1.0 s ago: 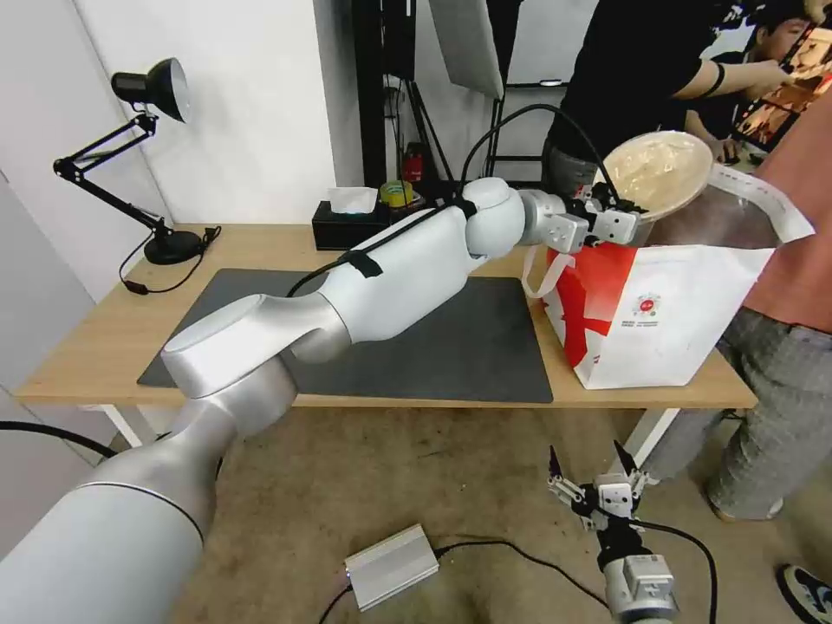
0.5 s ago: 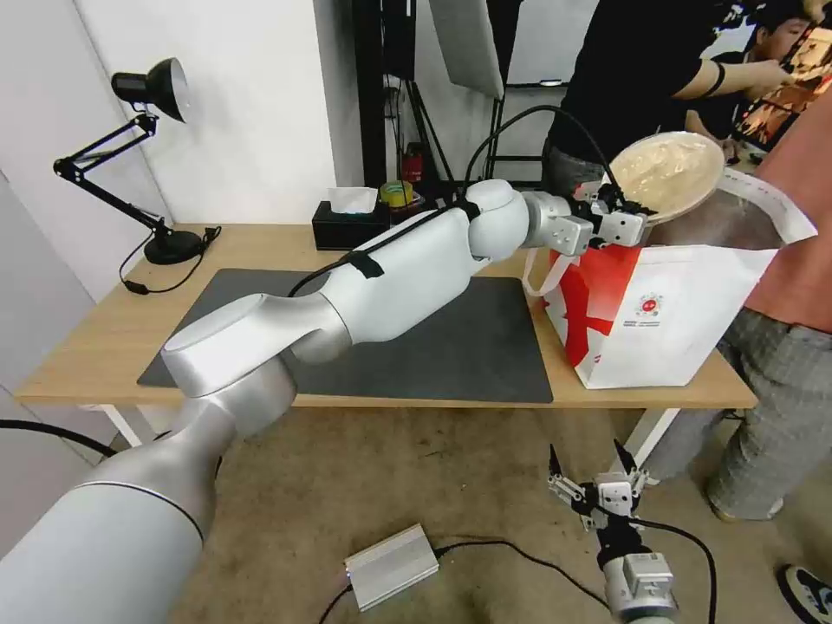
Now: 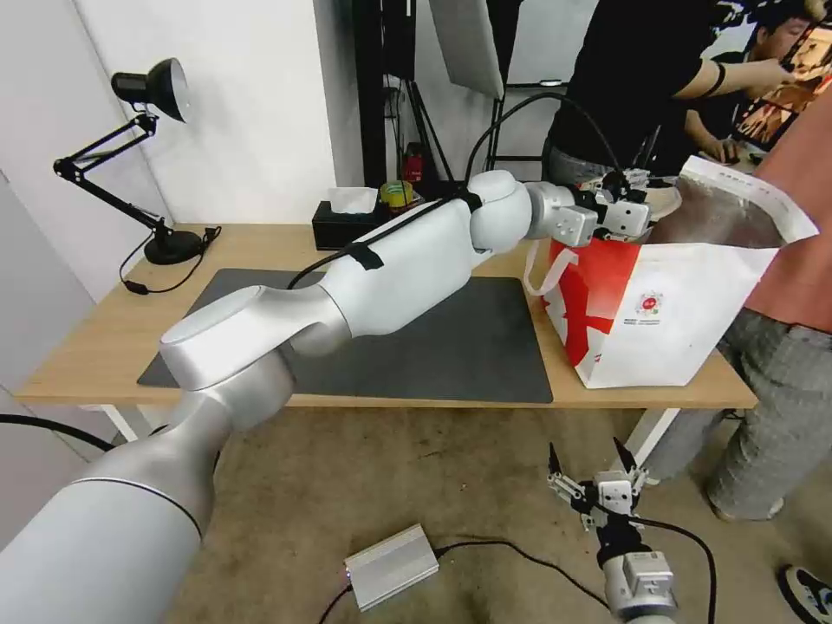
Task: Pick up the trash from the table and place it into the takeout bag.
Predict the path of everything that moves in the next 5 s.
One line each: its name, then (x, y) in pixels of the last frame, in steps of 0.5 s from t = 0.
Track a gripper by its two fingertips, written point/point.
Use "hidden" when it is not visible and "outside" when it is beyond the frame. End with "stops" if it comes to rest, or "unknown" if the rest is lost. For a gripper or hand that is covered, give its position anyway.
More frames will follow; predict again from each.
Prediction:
robot's left gripper: (666, 183)/(650, 225) (670, 166)/(646, 235) (692, 158)/(672, 232) (704, 149)/(683, 226) (707, 119)/(690, 201) (666, 31)/(663, 122) outside/(505, 41) outside/(373, 62) (230, 91)/(286, 155) (183, 225)/(245, 268) (184, 304)/(251, 331)
robot's right gripper: (617, 442)/(553, 447) (616, 441)/(552, 446) (617, 440)/(553, 444) (618, 438)/(553, 443) (621, 438)/(556, 442) (628, 437)/(562, 440) (638, 434)/(570, 437) (640, 429)/(571, 432) (641, 424)/(572, 427) (647, 415)/(577, 418) (654, 409)/(583, 412)

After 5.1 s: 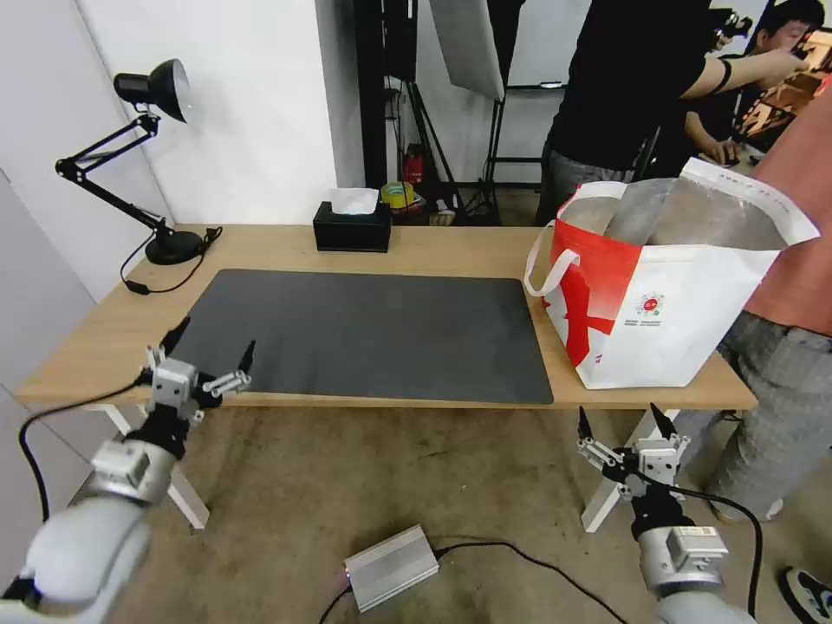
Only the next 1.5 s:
robot's left gripper: (185, 323)/(254, 345) (196, 378)/(268, 387) (215, 419)/(287, 424) (214, 436)/(285, 440)

